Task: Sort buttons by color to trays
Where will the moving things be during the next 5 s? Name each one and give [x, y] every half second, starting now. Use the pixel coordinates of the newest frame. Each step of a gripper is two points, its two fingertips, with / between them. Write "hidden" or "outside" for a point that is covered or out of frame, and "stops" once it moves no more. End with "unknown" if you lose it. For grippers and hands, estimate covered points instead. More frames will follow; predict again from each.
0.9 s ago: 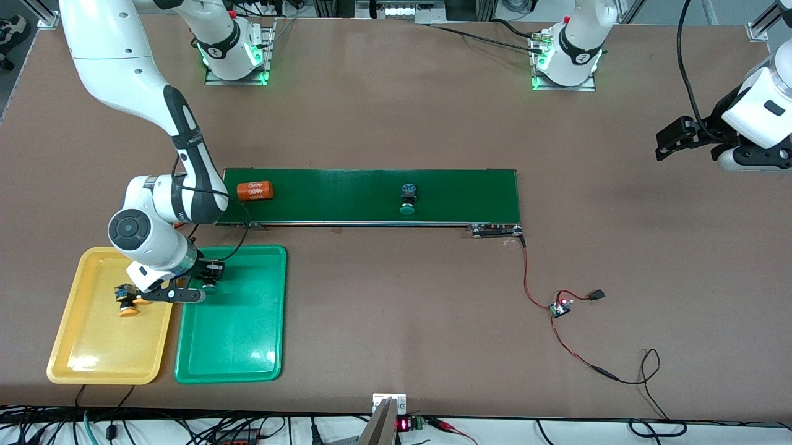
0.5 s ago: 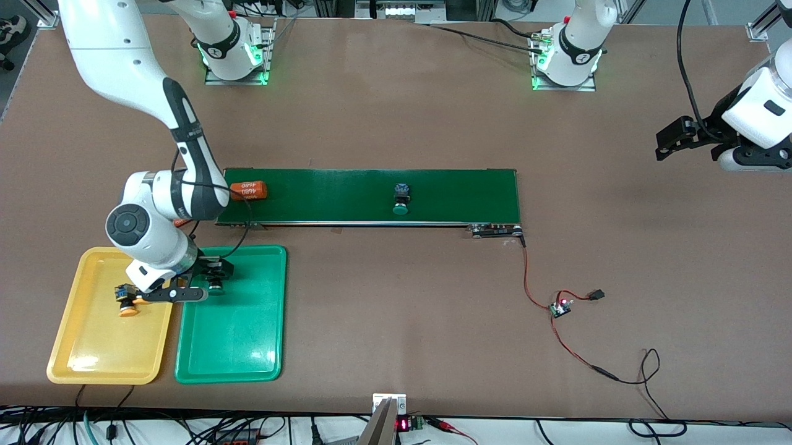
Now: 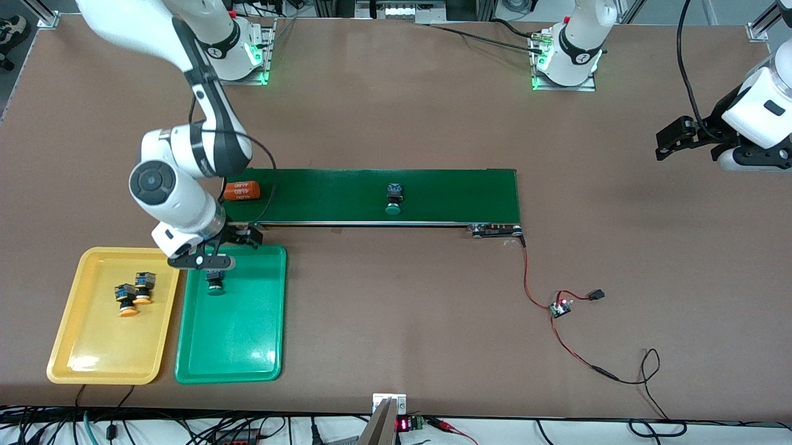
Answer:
green push button: [394, 199] [387, 199] [378, 199] [372, 199] [363, 199] [356, 199] [348, 199] [341, 199] [318, 207] [253, 234] [221, 266]
orange cylinder: [241, 190] hidden [225, 192] [217, 193] [202, 210] [198, 223] [196, 222] [196, 222] [196, 222] hidden [196, 222]
robot's left gripper: [659, 156]/[709, 157] [659, 156]/[709, 157] [658, 155]/[709, 156] [656, 153]/[706, 154] [656, 153]/[707, 154] [653, 156]/[702, 157] [649, 160]/[698, 162] [633, 156]/[684, 160] [642, 153]/[693, 156] [638, 161]/[688, 164] [651, 157]/[701, 159]
robot's right gripper: [218, 244]/[254, 245] [249, 211]/[284, 213] [291, 192]/[324, 196] [310, 185]/[342, 188] [326, 188]/[358, 192] [320, 188]/[353, 192] [325, 188]/[358, 193] [328, 189]/[356, 193] [324, 198]/[339, 201] [259, 228]/[275, 230] [210, 271]/[225, 271]

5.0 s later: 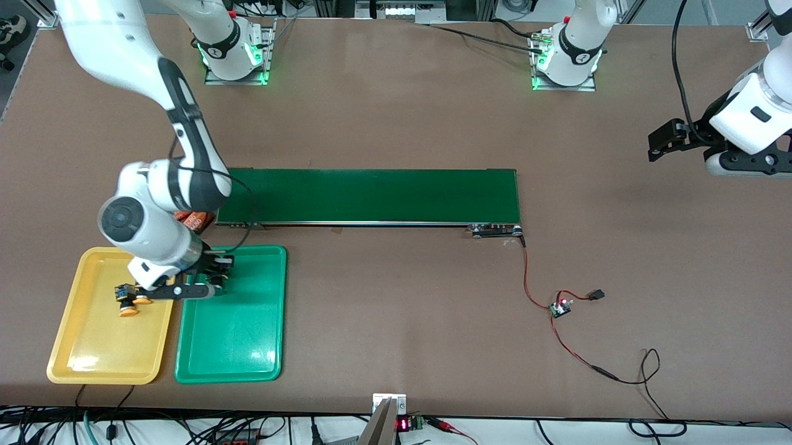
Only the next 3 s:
green push button: [220, 269] [233, 281] [236, 287] stops
robot's right gripper: [212, 273]/[228, 273] [222, 279]/[241, 278] [207, 280]/[243, 278] [148, 238]/[191, 238] [91, 181]/[138, 181] [103, 171]/[150, 170] [104, 156]/[151, 155]

